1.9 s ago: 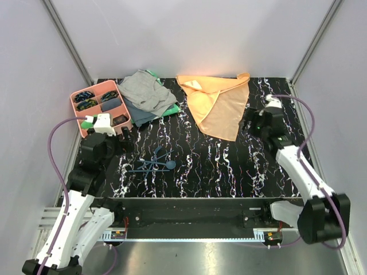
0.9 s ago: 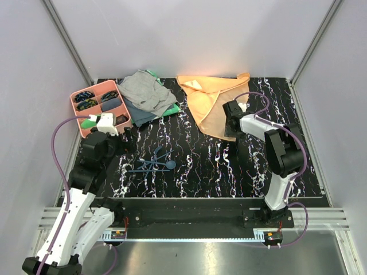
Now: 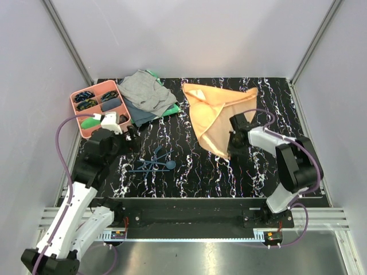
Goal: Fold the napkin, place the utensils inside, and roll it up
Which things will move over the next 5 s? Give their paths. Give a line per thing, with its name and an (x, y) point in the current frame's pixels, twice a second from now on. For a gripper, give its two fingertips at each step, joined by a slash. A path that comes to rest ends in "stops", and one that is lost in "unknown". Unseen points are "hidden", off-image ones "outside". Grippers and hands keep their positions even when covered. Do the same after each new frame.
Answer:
orange napkin: (220, 116) (227, 138) (229, 143) (229, 143) (227, 143) (209, 146) (208, 126) (204, 114) (212, 119) (219, 114) (219, 112)
robot's left gripper: (123, 139)/(142, 138) (179, 131)/(196, 133) (211, 140)/(226, 147) (218, 144)/(224, 147) (215, 145)/(215, 145) (170, 145)/(170, 145) (169, 100)/(169, 100) (161, 81)/(161, 81) (173, 80)/(173, 80) (177, 77)/(177, 77) (164, 75)/(164, 75)
robot's right gripper: (230, 155)/(230, 155) (234, 182)/(234, 182) (235, 183)/(235, 183) (235, 183)/(235, 183) (235, 183)/(235, 183) (234, 180)/(234, 180) (241, 117)/(241, 117) (263, 87)/(263, 87) (277, 84)/(277, 84) (281, 78)/(281, 78) (299, 81)/(299, 81)

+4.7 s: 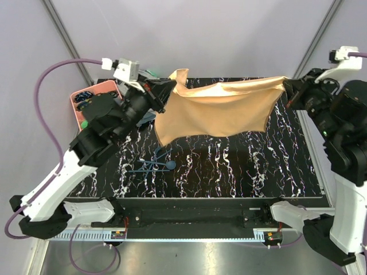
orange napkin: (218, 108) (220, 114) (236, 143) (238, 150) (239, 150) (238, 146) (237, 135) (236, 132) stops
robot's left gripper: (174, 79)/(174, 79) (173, 61)/(174, 61) (197, 84)/(214, 88) (186, 77)/(206, 82) (149, 102)/(169, 104) (140, 115)/(161, 119) (136, 112)/(157, 116) stops
robot's right gripper: (286, 80)/(286, 80) (301, 73)/(301, 73) (267, 92)/(275, 93) (252, 102)/(267, 107) (219, 142)/(233, 145) (214, 133)/(228, 138) (212, 119)/(226, 124) (193, 148)/(203, 145) (189, 175)/(195, 171) (196, 181)/(202, 178) (195, 180)/(201, 176)

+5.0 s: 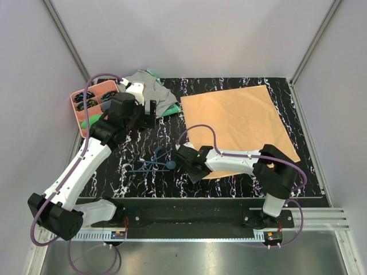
orange napkin: (236, 132) (236, 132) (236, 132) (236, 134) (232, 139) (235, 135) (239, 128) (243, 123) (245, 121) (246, 119) (247, 118)
robot's right gripper: (195, 180)/(201, 176) (194, 178)/(199, 175) (195, 179)/(199, 177) (197, 178)/(197, 178) (194, 184)/(194, 184) (215, 151)/(215, 151) (234, 127)/(234, 127) (246, 106)/(246, 106) (254, 97)/(254, 97) (257, 96)/(257, 96) (261, 91)/(261, 91)

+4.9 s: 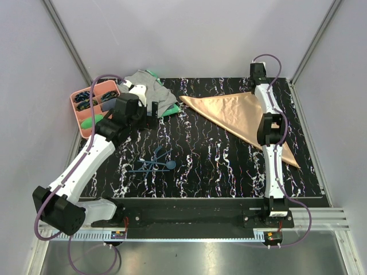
blue spoon: (158, 163) (158, 163) (158, 163) (158, 163) (158, 163) (158, 163) (158, 163) (158, 163) (160, 164) (162, 164) (183, 155)
robot's left gripper: (135, 116)/(156, 119) (135, 116)/(156, 119) (135, 116)/(156, 119) (135, 117)/(156, 119) (136, 117)/(156, 120) (136, 117)/(156, 120) (119, 112)/(142, 112) (111, 108)/(135, 108) stops
robot's right gripper: (261, 92)/(261, 92) (260, 94)/(260, 94) (260, 92)/(260, 92) (260, 90)/(260, 90) (258, 90)/(263, 89) (249, 77)/(265, 75) (190, 121)/(204, 116) (162, 164)/(173, 154) (159, 165)/(166, 156) (160, 163)/(161, 162) (182, 158)/(182, 158)

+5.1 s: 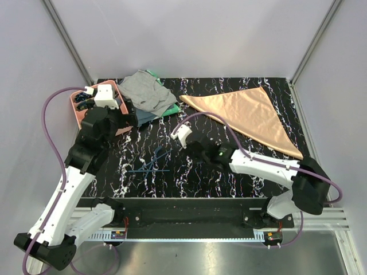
blue spoon: (190, 152) hidden (236, 119) (240, 118) stops
robot's left gripper: (111, 108)/(134, 107) (114, 109)/(137, 108) (117, 110)/(140, 109) (119, 111)/(142, 111) (120, 111)/(142, 111) (120, 111)/(142, 111) (120, 111)/(142, 111) (115, 109)/(138, 108) stops
robot's right gripper: (190, 149)/(190, 149) (227, 119)/(227, 119) (242, 117)/(242, 117) (242, 119)/(242, 119) (243, 118)/(244, 117) (244, 117)/(245, 115) (217, 102)/(222, 98) (155, 158)/(158, 156) (149, 162)/(155, 160) (153, 172)/(158, 168) (153, 176)/(156, 171)

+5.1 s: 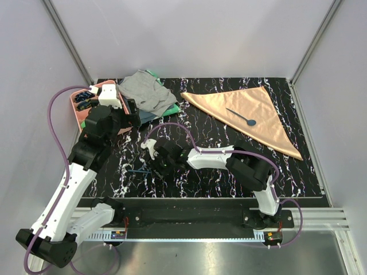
blue knife: (157, 162) (159, 161) (184, 133) (217, 118) (237, 114) (237, 119) stops
thin blue stick: (148, 172) (153, 169) (158, 160) stops
robot's left gripper: (114, 109)/(137, 108) (114, 109)/(137, 108) (117, 110)/(140, 109) (119, 110)/(141, 110) (121, 111)/(143, 111) stops
robot's right gripper: (153, 176)/(157, 171) (157, 175)/(157, 175) (188, 144)/(188, 144) (235, 120)/(235, 120) (242, 119)/(242, 119) (242, 126)/(242, 126) (244, 124)/(244, 124) (245, 123)/(247, 121) (224, 114)/(229, 113) (156, 168)/(159, 165) (148, 167)/(151, 162)

